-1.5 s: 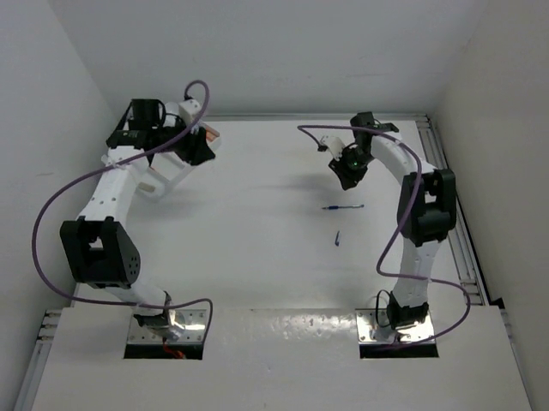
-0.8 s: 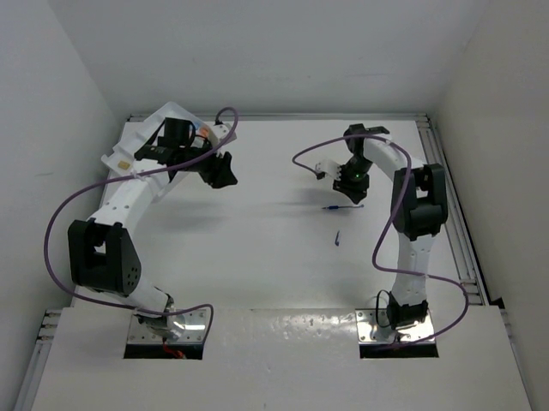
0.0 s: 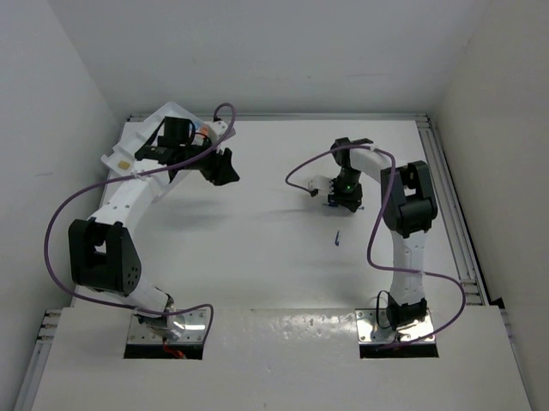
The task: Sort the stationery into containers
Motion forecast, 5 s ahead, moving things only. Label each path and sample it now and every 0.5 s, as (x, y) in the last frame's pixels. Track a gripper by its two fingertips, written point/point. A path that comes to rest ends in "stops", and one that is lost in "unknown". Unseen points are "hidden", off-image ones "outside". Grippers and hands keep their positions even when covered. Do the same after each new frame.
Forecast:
blue ballpoint pen: (343, 206) (355, 194) (367, 182) (376, 187) (381, 194) (385, 200) (385, 201) (386, 203) (384, 204) hidden hidden
blue pen cap: (337, 239) (337, 239) (337, 239) hidden hidden hidden hidden hidden hidden (280, 243) (279, 250)
left gripper: (239, 180)/(217, 186) (260, 202)/(239, 207) (281, 224)/(262, 229) (306, 233)/(292, 239) (328, 238)/(319, 245) (344, 241)/(339, 248) (345, 242)/(341, 248) (341, 242)/(335, 247) (329, 245)/(325, 248) (296, 243)/(293, 246) (282, 249)/(278, 250)
right gripper: (353, 212)/(358, 206) (363, 203)/(366, 198) (373, 194)/(375, 190) (379, 202)/(381, 198) (382, 209)/(385, 206) (385, 215)/(387, 212) (385, 217)/(388, 213) (386, 218)/(388, 214) (385, 219)/(387, 216) (360, 222)/(362, 218) (331, 232)/(332, 229)

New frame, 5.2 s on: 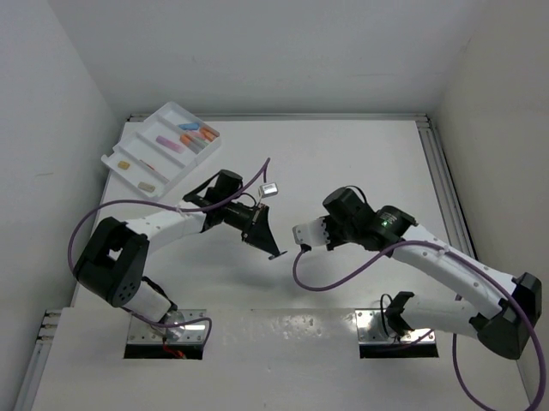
left gripper: (280, 253)/(277, 255) (282, 254)/(279, 256) (281, 254)/(278, 256) (282, 254)/(279, 255) (284, 253)/(280, 255) (283, 253)/(280, 255) (284, 253)/(280, 255) (285, 253)/(282, 256) (286, 253)/(282, 255) (281, 241)/(276, 243) (275, 225)/(268, 229)
right gripper: (319, 240)/(319, 236) (307, 247)/(307, 244) (298, 252)/(298, 249) (296, 253)/(296, 250) (296, 253)/(296, 250) (297, 253)/(297, 249) (298, 255)/(298, 251) (298, 256)/(298, 252) (292, 259)/(292, 255) stops

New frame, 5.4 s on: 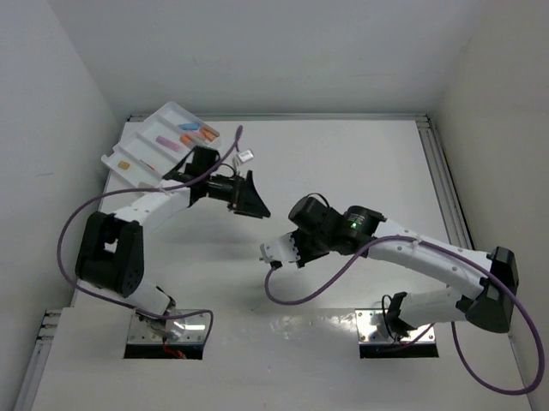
blue ballpoint pen: hidden hidden (271, 193) (269, 191) (269, 191) (269, 194) (271, 196) (273, 199) (275, 201) (276, 203) (279, 203)
blue pen cap: (268, 258) (264, 210) (260, 171) (258, 169) (258, 170) (261, 172) (264, 175) (266, 177) (268, 179) (269, 182) (271, 182)
left gripper: (270, 214)/(262, 218) (255, 176)/(253, 184) (249, 151)/(253, 163) (253, 150)/(256, 161) (256, 154)/(258, 161) (260, 158)/(261, 163) (264, 160)/(265, 165) (266, 163)/(267, 167) (268, 166)/(269, 170) (270, 169)/(270, 173) (272, 169)/(273, 174)
right gripper: (292, 256)/(292, 253) (287, 232)/(287, 228) (278, 214)/(279, 209) (276, 212)/(277, 207) (274, 211)/(276, 207) (273, 213)/(275, 208) (274, 214)/(275, 210) (273, 215)/(273, 210) stops

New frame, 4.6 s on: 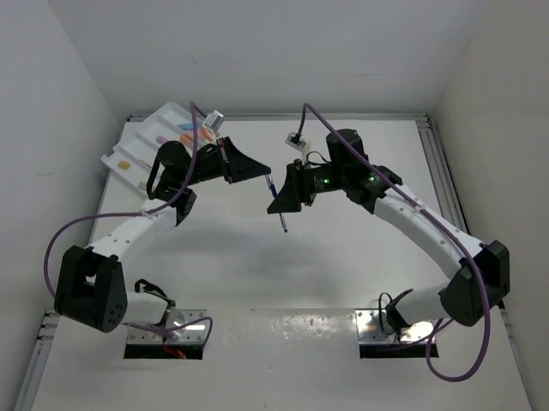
blue ballpoint pen: (276, 203) (279, 203) (282, 204) (284, 204) (285, 202) (289, 179) (287, 171) (282, 173) (267, 169) (203, 155) (156, 153)
blue pen cap: (269, 182) (272, 182) (274, 182) (276, 183) (278, 181) (284, 157) (282, 148) (277, 151) (260, 147) hidden hidden
left gripper: (270, 169)/(270, 173) (273, 169)/(273, 174) (275, 170)/(276, 174) (277, 170)/(278, 175) (279, 168)/(279, 172) (276, 164)/(276, 168) (275, 163)/(275, 168) (277, 164)/(277, 169) (266, 158)/(267, 163) (200, 142)/(200, 147) (152, 141)/(150, 145)
right gripper: (268, 214)/(268, 209) (271, 214)/(271, 209) (274, 213)/(274, 208) (276, 213)/(276, 208) (277, 211)/(277, 206) (280, 189)/(281, 185) (278, 182)/(279, 178) (273, 185)/(274, 181) (272, 186)/(273, 181) (290, 180)/(291, 176) (307, 179)/(307, 175)

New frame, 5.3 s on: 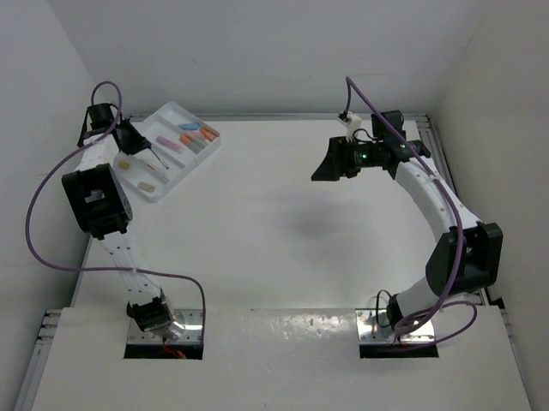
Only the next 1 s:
blue ballpoint pen: (155, 154) (162, 161) (162, 163)
left gripper: (151, 143)/(149, 147) (158, 143)/(145, 156) (172, 110)/(166, 126)
right gripper: (311, 181)/(312, 176) (313, 184)/(314, 179) (347, 173)/(364, 177)

